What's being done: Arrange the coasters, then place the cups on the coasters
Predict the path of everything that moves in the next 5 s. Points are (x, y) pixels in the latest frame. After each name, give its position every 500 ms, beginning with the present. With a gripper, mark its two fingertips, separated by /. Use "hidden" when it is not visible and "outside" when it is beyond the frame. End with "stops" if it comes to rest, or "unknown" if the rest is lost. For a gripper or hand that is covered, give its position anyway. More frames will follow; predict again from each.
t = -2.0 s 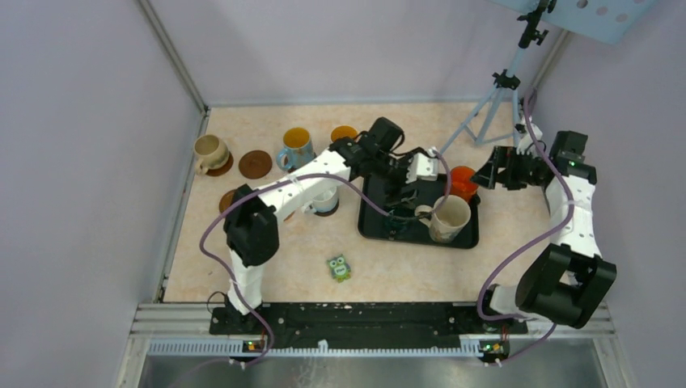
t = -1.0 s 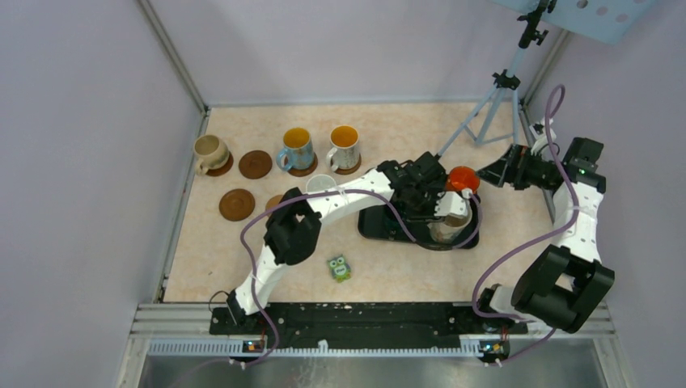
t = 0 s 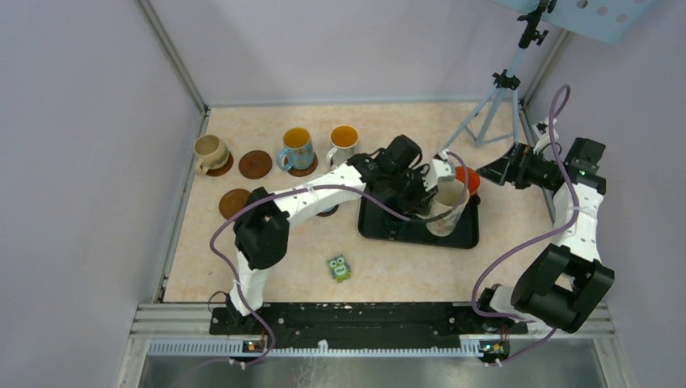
tall cream mug: (446, 206) (393, 144) (284, 87) (232, 111) (240, 125) (247, 139) (248, 147) stops
robot's left gripper: (427, 208)/(428, 213) (388, 143)/(390, 146) (281, 99)/(285, 100) (226, 126)/(231, 127) (232, 140)/(236, 141) (240, 154)/(244, 155) (236, 158)/(240, 160) (239, 160)/(242, 162) (238, 160)/(242, 162) (232, 155)/(246, 163) (222, 129)/(240, 141)
robot's right gripper: (477, 170)/(494, 173) (477, 170)/(493, 173) (470, 177)/(486, 180) (453, 184)/(476, 180) (454, 179)/(478, 174) stops

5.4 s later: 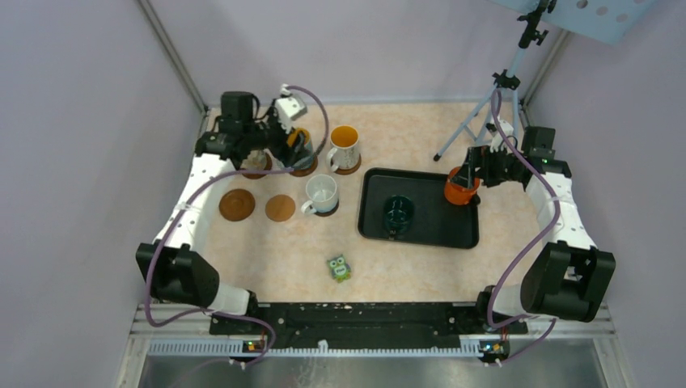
dark green mug: (398, 215) (398, 215) (398, 215) (398, 214) (398, 211) (400, 206) (398, 174) (355, 142) (283, 143) (250, 170) (256, 188)
robot's left gripper: (293, 132)/(308, 151) (352, 201)/(364, 223) (379, 230)/(394, 253) (375, 217)/(390, 232) (382, 212)/(391, 223) (384, 214)/(386, 217) (388, 191)/(390, 194) (353, 155)/(355, 157) (274, 158)/(277, 160) (245, 187)/(248, 189) (250, 206)/(252, 208)

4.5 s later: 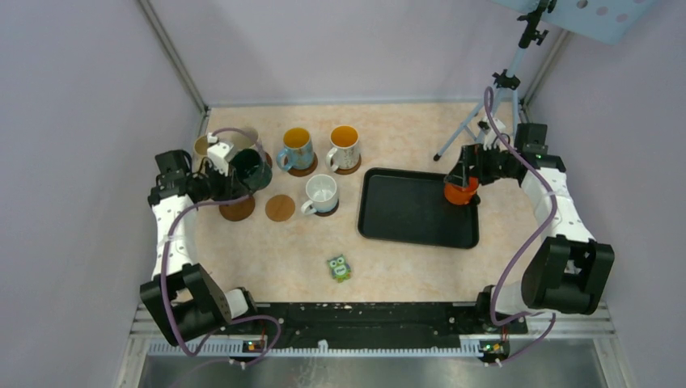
dark green mug: (250, 170) (256, 189) (265, 198) (272, 201) stops
robot's left gripper: (245, 188)/(248, 189) (250, 206)/(252, 208) (256, 213)/(258, 215) (264, 215)/(266, 217) (266, 215)/(268, 217) (266, 215)/(268, 217) (266, 213)/(269, 216) (266, 213)/(270, 216) (256, 200)/(274, 217) (254, 163)/(274, 182) (283, 157)/(302, 178)
robot's right gripper: (446, 179)/(467, 174) (445, 177)/(467, 172) (445, 177)/(467, 172) (445, 177)/(467, 171) (445, 177)/(467, 171) (445, 177)/(467, 171) (445, 177)/(467, 171) (445, 177)/(467, 171) (446, 179)/(468, 174) (469, 187)/(492, 182) (451, 209)/(473, 204)

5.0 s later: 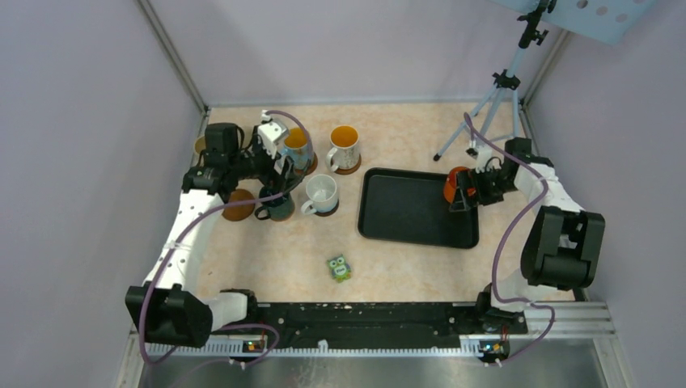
orange mug: (460, 185) (455, 186) (455, 186) (454, 187) (456, 186) (457, 185) (451, 189) (425, 170) (389, 130) (270, 123) (215, 153)
robot's left gripper: (282, 158)/(301, 178) (313, 163)/(333, 180) (366, 167)/(385, 187) (441, 192)/(461, 214) (437, 188)/(458, 204) (439, 192)/(449, 199) (438, 198)/(440, 200) (422, 203)/(424, 205) (385, 152)/(387, 155) (254, 139)/(257, 140) (206, 179)/(209, 179)
robot's right gripper: (452, 209)/(474, 203) (435, 212)/(456, 205) (463, 193)/(488, 191) (490, 176)/(516, 182) (494, 169)/(519, 177) (492, 168)/(516, 176) (492, 168)/(515, 175) (491, 167)/(514, 175) (480, 170)/(502, 174) (451, 180)/(474, 180) (448, 182)/(471, 180)

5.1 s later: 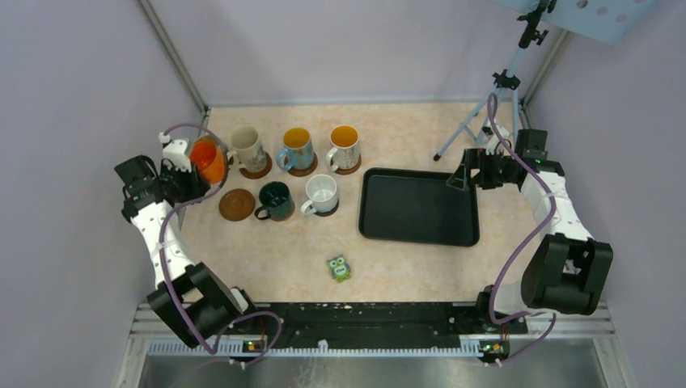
orange mug: (208, 162) (224, 187) (230, 194) stops
robot's left gripper: (206, 184)/(209, 185) (219, 208)/(222, 208) (223, 212)/(225, 213) (226, 215)/(228, 217) (225, 214)/(230, 217) (213, 207)/(232, 217) (194, 178)/(220, 191) (276, 159)/(292, 183) (365, 214)/(368, 241) (370, 226)/(374, 248) (376, 224)/(380, 243)
robot's right gripper: (448, 182)/(471, 180) (448, 183)/(471, 181) (448, 183)/(471, 181) (448, 183)/(471, 181) (448, 183)/(470, 181) (449, 185)/(473, 183) (461, 193)/(486, 188) (468, 203)/(486, 199) (469, 208)/(480, 206) (471, 199)/(476, 198) (471, 192)/(475, 191)

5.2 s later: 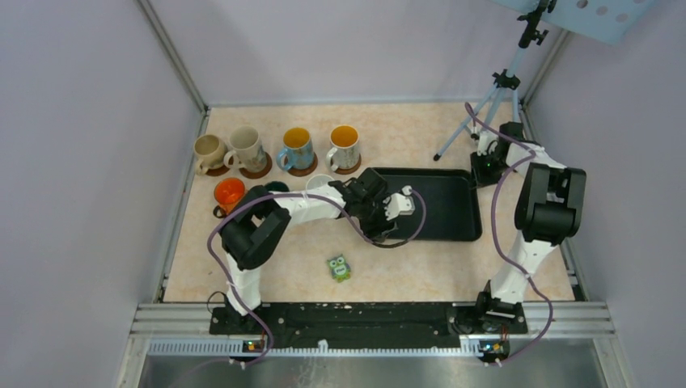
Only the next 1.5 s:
robot's left gripper: (380, 224)/(383, 241) (382, 219)/(387, 240) (376, 180)/(386, 205) (260, 142)/(285, 154)
robot's right gripper: (471, 188)/(475, 187) (468, 184)/(480, 182) (467, 158)/(491, 153) (455, 173)/(478, 167)

